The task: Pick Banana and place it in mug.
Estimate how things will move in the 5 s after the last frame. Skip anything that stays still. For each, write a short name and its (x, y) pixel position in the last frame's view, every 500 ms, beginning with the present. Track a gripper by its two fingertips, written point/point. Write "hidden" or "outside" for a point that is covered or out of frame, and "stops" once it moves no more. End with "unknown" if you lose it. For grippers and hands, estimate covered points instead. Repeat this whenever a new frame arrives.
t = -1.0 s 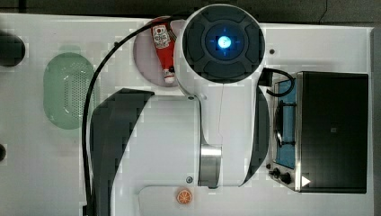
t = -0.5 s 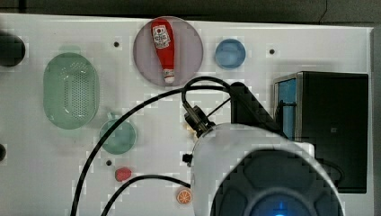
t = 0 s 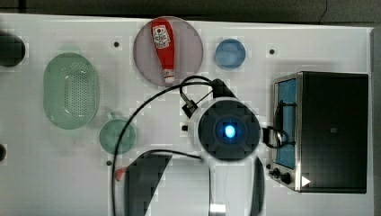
peeled toy banana: hidden (201, 131) hidden hidden hidden hidden hidden (210, 135) hidden hidden hidden
gripper: (218, 144)/(195, 116) (216, 152)/(197, 131) (218, 136)/(201, 117) (211, 141)/(195, 123) (203, 132)/(194, 124) (203, 134)/(195, 125) (208, 131)/(199, 121) (214, 133)/(201, 118) (148, 143)/(135, 130) (95, 155)/(84, 144) (102, 151)/(94, 140)

